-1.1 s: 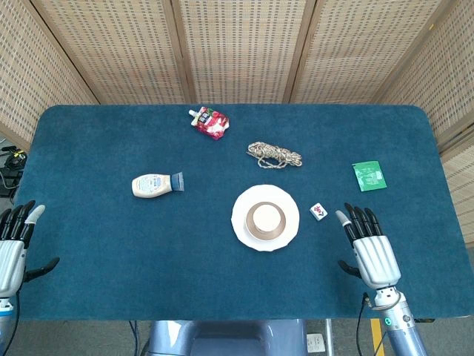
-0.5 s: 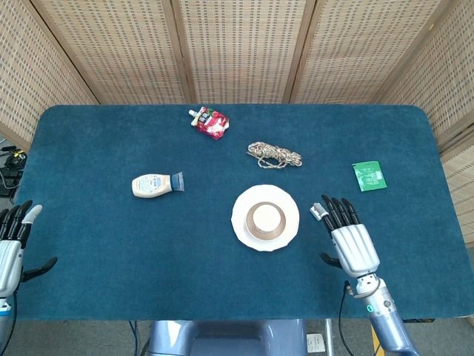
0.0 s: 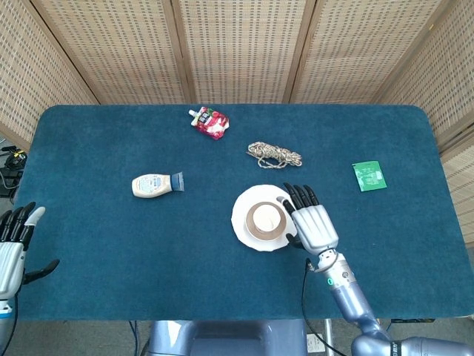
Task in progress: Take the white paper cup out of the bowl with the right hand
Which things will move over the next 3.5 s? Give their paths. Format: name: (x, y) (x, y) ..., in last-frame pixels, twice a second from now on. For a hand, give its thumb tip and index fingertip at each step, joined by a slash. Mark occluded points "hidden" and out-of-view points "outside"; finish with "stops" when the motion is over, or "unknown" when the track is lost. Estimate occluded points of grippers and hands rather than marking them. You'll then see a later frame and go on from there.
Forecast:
white paper cup: (267, 218) (266, 219) (263, 222) (261, 214) (305, 197) (340, 204) (350, 207) (350, 207)
right hand: (287, 235)/(278, 198) (276, 234)/(265, 197) (271, 234)/(263, 203) (270, 223)/(262, 193) (312, 209)/(311, 176) (345, 218)/(346, 183) (352, 230)/(356, 185) (358, 229)/(364, 179)

